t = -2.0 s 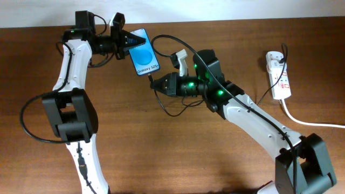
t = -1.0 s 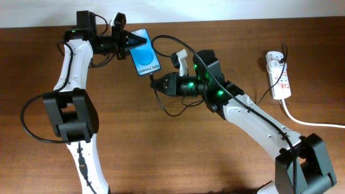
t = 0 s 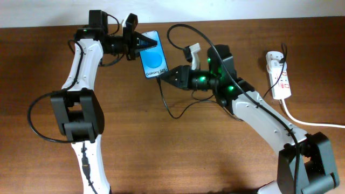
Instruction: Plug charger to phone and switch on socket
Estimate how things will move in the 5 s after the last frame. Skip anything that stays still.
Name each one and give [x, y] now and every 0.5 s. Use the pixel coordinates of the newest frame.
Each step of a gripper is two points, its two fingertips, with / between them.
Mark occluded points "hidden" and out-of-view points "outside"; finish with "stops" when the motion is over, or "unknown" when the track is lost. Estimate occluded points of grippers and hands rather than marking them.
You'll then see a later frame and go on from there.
blue-screen Galaxy phone: [153, 54] [150, 75] [153, 84] [154, 90] stops
robot's left gripper: [157, 44]/[157, 43] [155, 66]/[155, 66] [161, 80]/[162, 80] [155, 81]/[162, 79] [145, 83]/[157, 80] [133, 74]/[148, 72] [101, 50]/[124, 46] [97, 52]/[121, 47] stops
robot's right gripper: [163, 76]/[165, 77] [191, 75]/[196, 76] [192, 76]/[199, 77] [190, 78]/[197, 79] [191, 78]/[198, 79] [192, 79]/[200, 80] [202, 80]/[215, 80] [218, 69]/[241, 69] [267, 62]/[290, 70] [317, 54]/[338, 68] [300, 72]/[318, 85]

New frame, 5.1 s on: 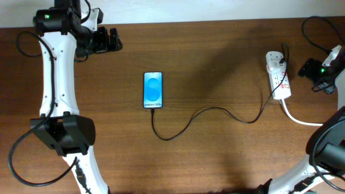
robot's right gripper: [300, 71]/[318, 83] [287, 71]/[306, 78] [288, 73]/[307, 80] [288, 72]/[307, 79] [286, 72]/[304, 79] [285, 73]/[304, 79] [284, 73]/[303, 80] [283, 74]/[302, 81] [284, 74]/[302, 82] [284, 73]/[303, 81] [287, 67]/[306, 75]

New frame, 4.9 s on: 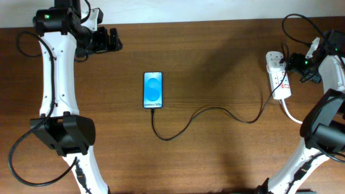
robot's right gripper: [287, 66]/[307, 75] [287, 71]/[307, 79] [285, 73]/[305, 81] [284, 73]/[304, 81] [288, 74]/[307, 83] [285, 71]/[303, 80] [284, 72]/[302, 80] [284, 72]/[301, 82] [271, 76]/[288, 87] [288, 70]/[303, 82] [311, 39]/[343, 52]

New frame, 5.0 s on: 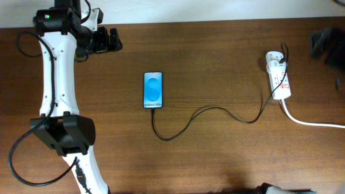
robot's left gripper: [97, 52]/[121, 47] [97, 52]/[121, 47] [97, 52]/[121, 47] [97, 52]/[121, 47] [97, 52]/[121, 47] [96, 52]/[121, 47] [73, 50]/[105, 52] [84, 111]/[116, 114] [86, 122]/[116, 124] stops
robot's right gripper: [311, 39]/[343, 52] [309, 114]/outside [268, 107]/[303, 110] [254, 114]/[284, 116] stops

